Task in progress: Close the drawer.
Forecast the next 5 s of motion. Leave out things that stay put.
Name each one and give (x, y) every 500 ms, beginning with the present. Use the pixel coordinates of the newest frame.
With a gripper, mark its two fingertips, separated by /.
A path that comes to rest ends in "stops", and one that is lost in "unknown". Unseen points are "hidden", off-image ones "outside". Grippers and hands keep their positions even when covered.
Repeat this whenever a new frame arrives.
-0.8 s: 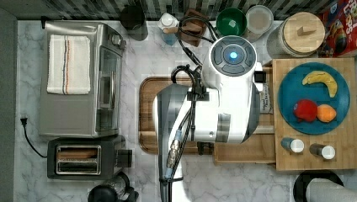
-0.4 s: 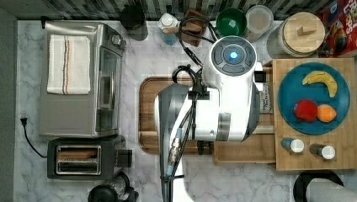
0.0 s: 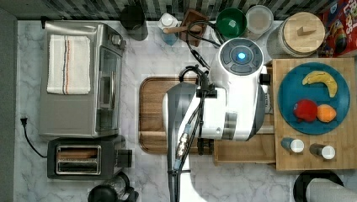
wooden drawer with black handle: (249, 115) (249, 115) (249, 115) (249, 115) (249, 115) (249, 115) (251, 115) (259, 115) (280, 115) (302, 114) (307, 114)
bag of chips: (248, 100) (248, 100) (248, 100) (248, 100) (248, 100) (248, 100) (250, 100) (258, 100) hidden hidden hidden
pale wooden utensil handle: (262, 129) (262, 129) (262, 129) (262, 129) (262, 129) (262, 129) (265, 129) (273, 129) hidden hidden hidden
gripper: (221, 98)/(215, 91) (217, 107)/(199, 90) (193, 105)/(172, 90) (172, 106)/(160, 101) (176, 104)/(171, 103) (191, 113)/(187, 112) (200, 115)/(195, 115) (208, 114)/(204, 114) (229, 114)/(225, 114) (256, 112)/(251, 112) (259, 112)/(255, 112)

